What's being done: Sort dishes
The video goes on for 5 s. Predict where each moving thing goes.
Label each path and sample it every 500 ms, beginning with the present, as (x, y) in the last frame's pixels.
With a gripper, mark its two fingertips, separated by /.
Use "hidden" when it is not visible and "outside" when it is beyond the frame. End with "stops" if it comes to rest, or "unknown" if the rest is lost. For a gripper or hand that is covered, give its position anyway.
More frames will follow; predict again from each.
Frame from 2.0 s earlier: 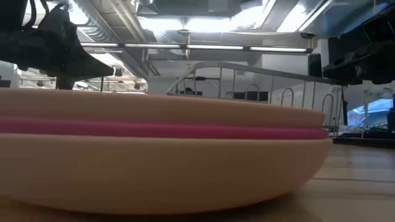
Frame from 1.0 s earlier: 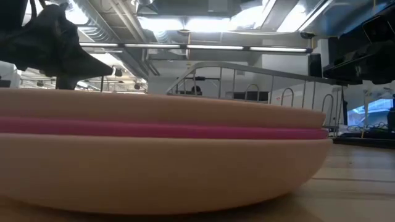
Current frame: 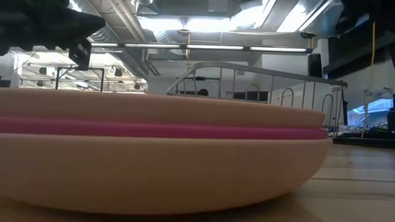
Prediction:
robot's left gripper: (103, 22)/(103, 22) (102, 16)/(102, 16) outside outside outside outside (99, 17)/(99, 17) (81, 10)/(81, 10) (69, 11)/(69, 11) outside outside
robot's right gripper: outside outside outside outside outside outside (37, 2)/(54, 23) (90, 56)/(97, 64) (110, 77)/(113, 80) (41, 48)/(52, 55) (48, 90)/(59, 91)

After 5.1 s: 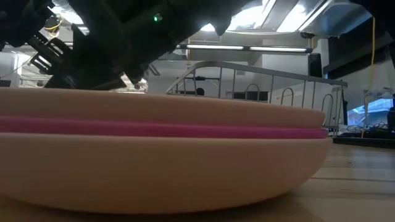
peach plate: (142, 126) (145, 123) (158, 84) hidden hidden (364, 12) (364, 12) (364, 12) (364, 12) (361, 21) (346, 63)
magenta plate: (147, 149) (147, 149) (154, 146) (165, 84) (179, 66) (188, 89) (188, 89) (188, 89) (188, 89) (198, 93) (246, 113)
peach plate: (148, 171) (148, 171) (151, 173) (163, 122) (184, 139) (197, 191) (197, 191) (197, 191) (197, 191) (207, 189) (252, 179)
robot's right gripper: (48, 95)/(59, 96) (56, 108)/(66, 108) (74, 124)/(82, 123) (88, 135)/(95, 133) (111, 133)/(116, 130) (50, 47)/(65, 57) outside outside outside outside/(273, 107) outside/(302, 178)

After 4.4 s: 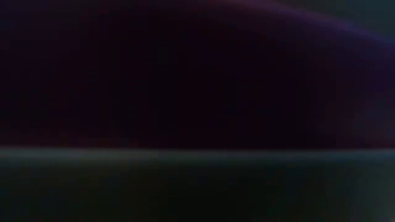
peach plate: (364, 12) (349, 54) (334, 96) (323, 130) (329, 127) stops
magenta plate: (188, 89) (236, 109) (284, 129) (323, 145) (329, 145) stops
peach plate: (197, 191) (243, 181) (288, 170) (326, 163) (331, 165) stops
robot's right gripper: outside/(256, 96) outside/(325, 166) outside/(351, 187) outside outside outside outside/(268, 25) outside outside stops

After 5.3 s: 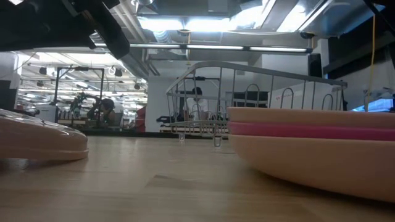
glossy salmon plate: (22, 136) (24, 123) (27, 111) (35, 108) (42, 123) (50, 132) (56, 129) (52, 135) (51, 134) (50, 118) (47, 94)
robot's right gripper: outside outside outside outside/(14, 83) outside/(29, 91) (26, 107)/(73, 115) (69, 97)/(104, 104) (125, 135)/(149, 130) (115, 133)/(141, 129) (99, 130)/(128, 128) (103, 119)/(131, 117)

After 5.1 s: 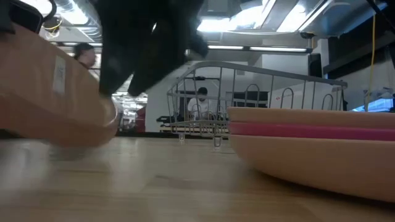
glossy salmon plate: (46, 89) (96, 15) (136, 0) (145, 8) (156, 22) (173, 41) (177, 61) (176, 77) (177, 86) (176, 93) (175, 99)
wire dish rack: (254, 104) (254, 104) (254, 104) (254, 104) (254, 104) (254, 104) (254, 104) (251, 103) (246, 102) (240, 102) (235, 101)
robot's left gripper: outside outside outside outside (160, 3)/outside (178, 32)/(180, 29) (183, 54)/(185, 51) (188, 69)/(190, 66) (188, 66)/(190, 64) (180, 68)/(183, 66) (178, 75)/(188, 70)
robot's right gripper: (107, 93)/(133, 94) (150, 0)/(169, 7) outside outside outside outside outside (277, 6)/(282, 4) (272, 9)/(276, 9) (260, 22)/(264, 23) (259, 28)/(262, 29)

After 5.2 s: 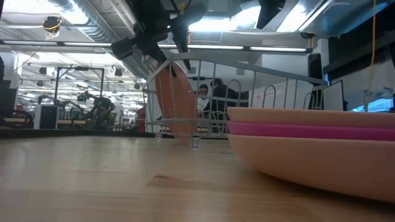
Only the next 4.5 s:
robot's left gripper: (177, 76)/(189, 69) (154, 57)/(166, 51) (84, 11)/outside outside outside outside outside outside outside (47, 25)/(47, 25)
robot's right gripper: (259, 28)/(262, 29) (263, 30)/(265, 30) (267, 33)/(269, 34) (265, 30)/(266, 34) (261, 22)/(262, 29) (254, 4)/(255, 14) outside/(245, 1) (226, 4)/(231, 17) outside outside

